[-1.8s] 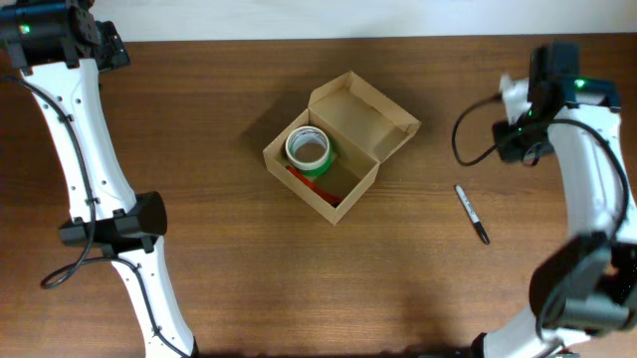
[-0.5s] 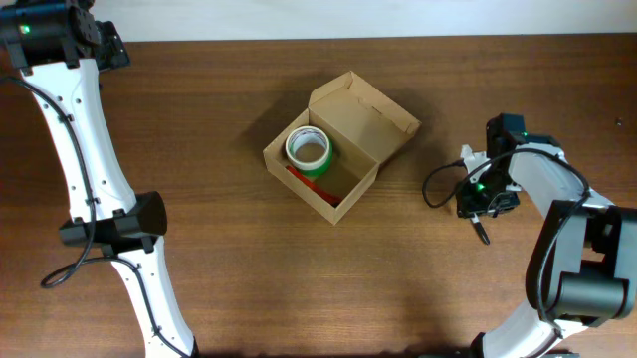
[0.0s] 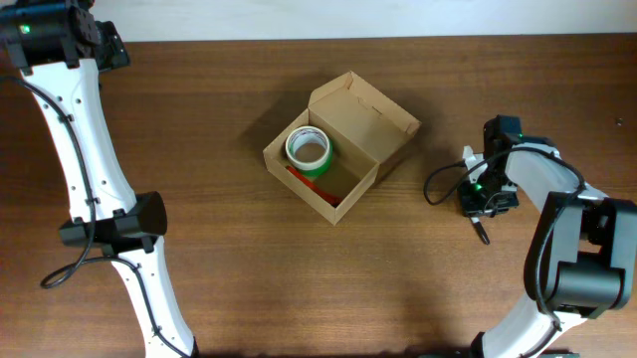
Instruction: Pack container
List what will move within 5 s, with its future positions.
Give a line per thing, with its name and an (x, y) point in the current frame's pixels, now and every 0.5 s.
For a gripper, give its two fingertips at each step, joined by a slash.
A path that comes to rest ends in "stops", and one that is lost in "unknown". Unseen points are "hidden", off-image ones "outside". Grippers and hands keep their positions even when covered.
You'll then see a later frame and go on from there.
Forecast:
black and white marker: (472, 214) (471, 213) hidden hidden (323, 147) (311, 168) hidden hidden hidden hidden hidden
cardboard box with lid: (340, 145) (340, 145) (340, 145) (340, 145) (340, 145) (340, 146) (337, 149) (335, 151) (335, 151) (335, 151) (320, 138)
green and white tape roll: (309, 150) (309, 150) (309, 150) (309, 150) (309, 150) (308, 151) (305, 153) (304, 155) (304, 155) (304, 155) (296, 153)
robot's left gripper: (45, 75)/(105, 57) (45, 75)/(105, 57) (45, 75)/(105, 57) (45, 75)/(105, 57) (45, 75)/(105, 57) (45, 75)/(105, 57) (45, 75)/(105, 57) (45, 75)/(105, 57) (91, 70)/(145, 51) (166, 89)/(166, 89) (173, 109)/(173, 109)
robot's right gripper: (466, 215)/(478, 213) (469, 213)/(470, 213) (454, 113)/(455, 113) (340, 88)/(340, 87) (322, 143)/(322, 143) (303, 174)/(303, 174) (296, 183)/(302, 175) (332, 122)/(345, 108) (525, 95)/(544, 98) (428, 145)/(428, 145) (375, 111)/(375, 111)

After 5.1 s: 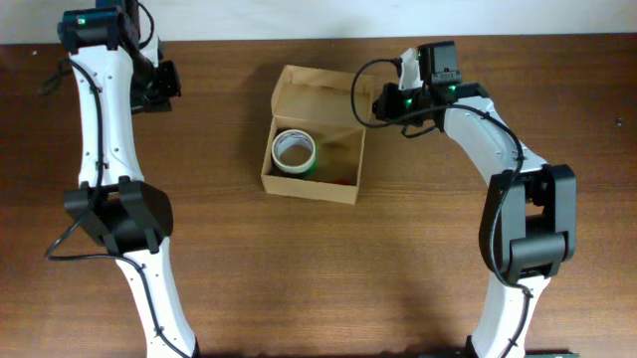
cardboard box with lid: (317, 134) (316, 133) (315, 133) (315, 129) (311, 122) (306, 131) (307, 139) (310, 148) (314, 158) stops
robot's left gripper: (174, 107)/(174, 107) (255, 93)/(255, 93) (267, 118)/(267, 118) (281, 112)/(281, 112) (276, 83)/(276, 83) (273, 84)/(273, 84) (296, 91)/(296, 91) (316, 88)/(316, 88) (329, 113)/(329, 113) (298, 155)/(298, 155) (272, 187)/(272, 187)
robot's right gripper: (371, 108)/(371, 108) (381, 116)/(381, 116) (380, 122)/(380, 122) (353, 118)/(353, 118) (351, 92)/(351, 92) (349, 87)/(349, 87) (350, 85)/(350, 85) (363, 84)/(363, 84) (373, 93)/(373, 93) (376, 109)/(376, 109) (352, 133)/(352, 133)

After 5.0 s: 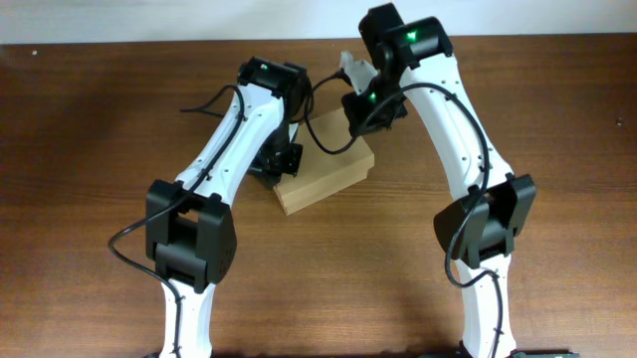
cardboard box with lid: (316, 160) (318, 159) (318, 159) (318, 159) (318, 159) (314, 161) (309, 163) (297, 166) stops
robot's left gripper: (272, 187)/(272, 187) (268, 199)/(268, 199) (258, 179)/(258, 179) (266, 144)/(266, 144) (272, 167)/(272, 167) (271, 166)/(271, 166) (235, 117)/(235, 117) (199, 124)/(199, 124) (157, 136)/(178, 131) (118, 143)/(171, 128) (118, 143)/(171, 128)
robot's right gripper: (352, 133)/(352, 133) (354, 153)/(354, 153) (354, 152)/(354, 152) (357, 150)/(357, 150) (361, 148)/(361, 148) (378, 145)/(378, 145) (380, 146)/(380, 146) (350, 165)/(350, 165) (419, 120)/(419, 120) (426, 97)/(466, 102) (432, 45)/(478, 45)

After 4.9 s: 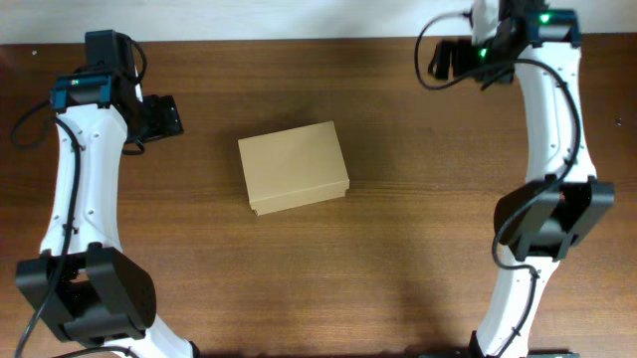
robot's left gripper: (118, 143)/(171, 128) (118, 143)/(171, 128) (118, 143)/(171, 128) (118, 143)/(171, 128) (118, 143)/(170, 128) (118, 143)/(170, 128) (118, 143)/(171, 128) (121, 140)/(178, 127) (110, 181)/(173, 164) (107, 220)/(163, 202) (134, 233)/(185, 215)
robot's right gripper: (429, 68)/(473, 71) outside outside (561, 154)/outside (469, 224)/(529, 223) (449, 239)/(501, 238) stops

